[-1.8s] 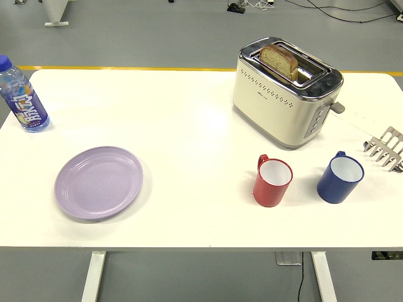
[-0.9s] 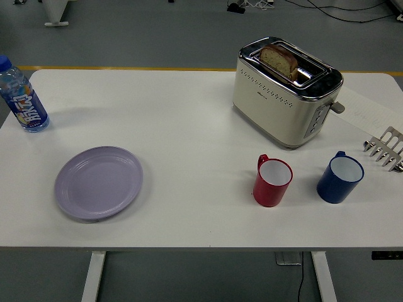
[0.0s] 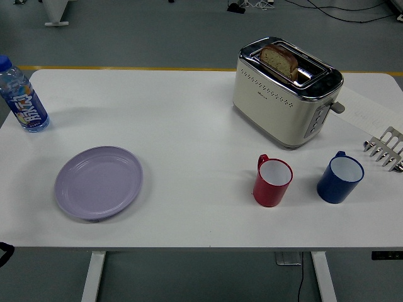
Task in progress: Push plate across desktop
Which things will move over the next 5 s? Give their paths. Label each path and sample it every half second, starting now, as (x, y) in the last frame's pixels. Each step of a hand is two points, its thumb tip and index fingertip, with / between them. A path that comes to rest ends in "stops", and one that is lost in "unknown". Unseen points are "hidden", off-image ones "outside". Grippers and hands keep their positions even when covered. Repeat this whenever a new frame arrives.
purple plate: (99, 183) (99, 183) (99, 183) (99, 183) (99, 183) (99, 183) (99, 183) (110, 179) (124, 178) (140, 180) (157, 185)
black and white left robot hand: outside (0, 129)/(6, 126) (5, 135)/(23, 132) (11, 140)/(33, 137) (16, 143)/(38, 139) (20, 142)/(41, 138) (28, 143)/(50, 140) (45, 140)/(65, 138) (63, 138)/(84, 136) (83, 139)/(103, 138) (104, 139)/(124, 139)

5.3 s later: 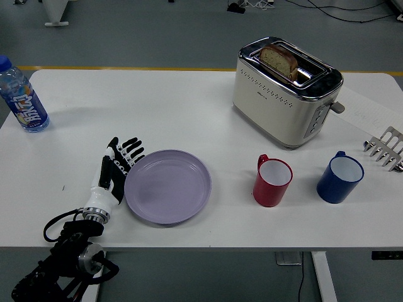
purple plate: (167, 187) (185, 192) (196, 195) (200, 196) stops
black and white left robot hand: (116, 138)/(136, 139) (135, 138)/(156, 140) (147, 139)/(168, 141) (145, 135)/(166, 137) (117, 120)/(139, 120) (36, 100)/(60, 98) outside outside outside outside outside

